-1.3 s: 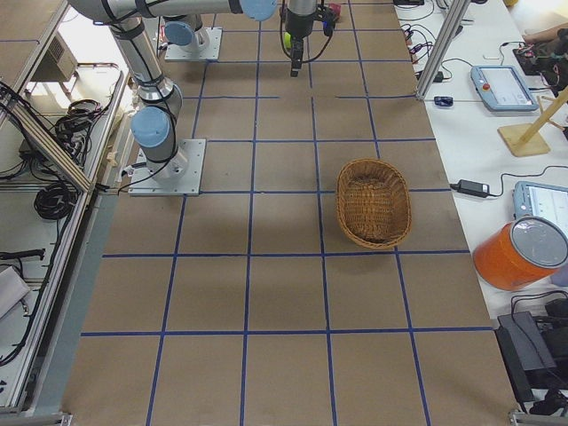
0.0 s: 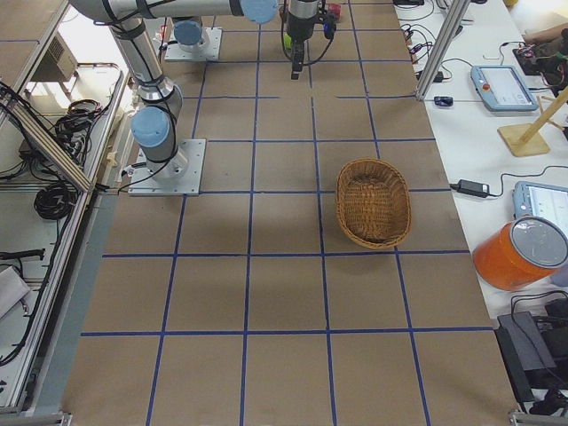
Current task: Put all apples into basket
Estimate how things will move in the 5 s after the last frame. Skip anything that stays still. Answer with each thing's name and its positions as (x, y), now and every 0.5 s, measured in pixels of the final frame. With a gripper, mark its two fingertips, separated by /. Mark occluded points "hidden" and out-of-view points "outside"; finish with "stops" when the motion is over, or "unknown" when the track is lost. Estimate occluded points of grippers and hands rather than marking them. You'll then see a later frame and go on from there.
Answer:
green apple: (292, 40) (292, 40) (292, 40) (292, 40) (297, 58) (302, 78) (307, 95) stops
robot's left gripper: outside/(296, 7) (294, 24)/(295, 34) (291, 34)/(292, 44) (293, 38)/(294, 46) (303, 50)/(308, 58) (302, 82)/(309, 90) (308, 84)/(315, 92) (318, 45)/(325, 54) (312, 6)/(313, 19) outside/(297, 1) outside/(288, 5)
robot's right gripper: (294, 61)/(294, 79) (294, 62)/(294, 79) (294, 62)/(295, 80) (295, 63)/(295, 81) (293, 65)/(294, 83) (296, 71)/(296, 89) (308, 82)/(309, 100) (309, 85)/(312, 102) (303, 80)/(309, 95) (302, 80)/(309, 96) (301, 84)/(307, 100)

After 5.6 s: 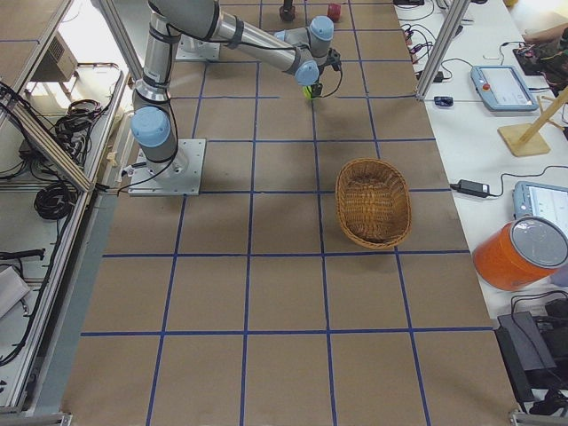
green apple: (311, 90) (342, 104) (364, 172) (376, 214) (376, 223) (371, 227) (366, 228) stops
dark purple apple: (288, 12) (289, 14) (302, 21) (308, 43) (308, 67) hidden (303, 90) (303, 90) (303, 90) (303, 90) (308, 91)
robot's left gripper: (291, 9)/(287, 17) (292, 14)/(289, 21) (302, 15)/(302, 22) (313, 45)/(316, 54) (306, 82)/(309, 92) (315, 70)/(320, 82) (331, 23)/(334, 34) outside/(334, 7) outside/(332, 8) (338, 10)/(335, 19) (335, 11)/(332, 18)
robot's right gripper: (310, 79)/(316, 93) (349, 102)/(350, 118) (367, 169)/(368, 186) (373, 211)/(375, 228) (374, 209)/(376, 230) (368, 161)/(373, 181) (351, 101)/(355, 120) (324, 74)/(327, 90) (307, 74)/(309, 91) (303, 78)/(305, 95) (306, 81)/(308, 95)

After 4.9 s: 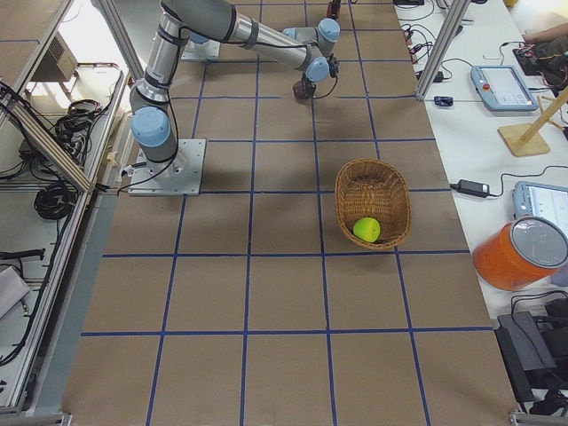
dark purple apple: (303, 90) (331, 99) (355, 134) (368, 170) (373, 189) (378, 207) stops
red-yellow apple: (334, 12) hidden hidden (307, 81) (306, 88) (305, 95) (303, 93) (303, 94) (303, 94) (308, 97) (324, 106)
robot's left gripper: (336, 11)/(333, 19) (330, 18)/(330, 25) (317, 54)/(320, 63) (304, 89)/(306, 99) (311, 72)/(314, 83) (305, 23)/(308, 33) outside/(298, 2) outside outside stops
robot's right gripper: (304, 81)/(306, 97) (329, 87)/(330, 100) (361, 125)/(360, 140) (373, 178)/(372, 195) (374, 170)/(373, 190) (355, 99)/(352, 117) (323, 72)/(322, 88) (312, 79)/(310, 94) (310, 85)/(305, 99) (309, 86)/(303, 99) (313, 83)/(308, 93)

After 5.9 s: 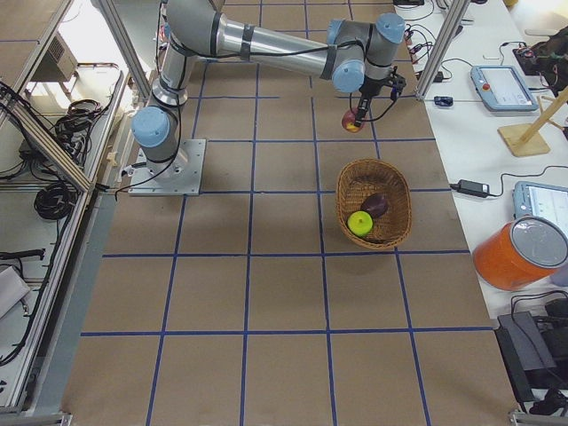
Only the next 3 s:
red-yellow apple: (353, 121) (363, 147) (374, 174) (376, 187) stops
robot's right gripper: (360, 111)/(356, 123) (371, 156)/(368, 169) (373, 149)/(369, 167) (340, 96)/(335, 115) (308, 58)/(307, 75) (295, 58)/(293, 75) (294, 60)/(293, 78)

